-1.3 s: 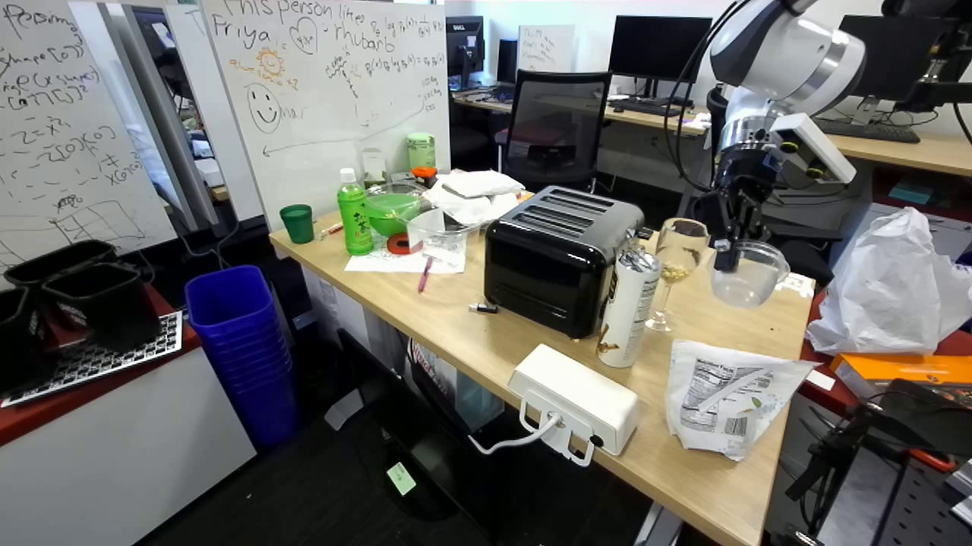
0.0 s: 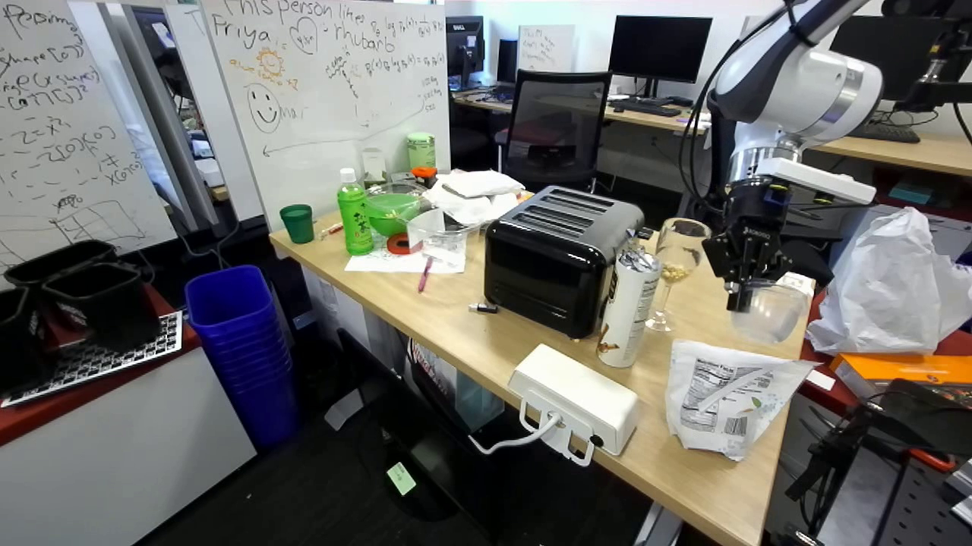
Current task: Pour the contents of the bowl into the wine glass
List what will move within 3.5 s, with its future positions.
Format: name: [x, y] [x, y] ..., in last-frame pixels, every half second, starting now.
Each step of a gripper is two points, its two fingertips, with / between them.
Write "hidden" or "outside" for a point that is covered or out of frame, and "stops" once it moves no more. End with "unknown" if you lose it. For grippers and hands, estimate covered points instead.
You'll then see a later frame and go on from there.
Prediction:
clear plastic bowl: [768, 312] [774, 320] [781, 333] [781, 346] [770, 353] [757, 353] stops
gripper: [741, 312]/[736, 311] [745, 317]/[741, 315] [753, 329]/[749, 328] [755, 341]/[751, 340] [746, 347]/[742, 346] [745, 344]/[723, 343] [751, 326]/[701, 320] [772, 311]/[714, 296]

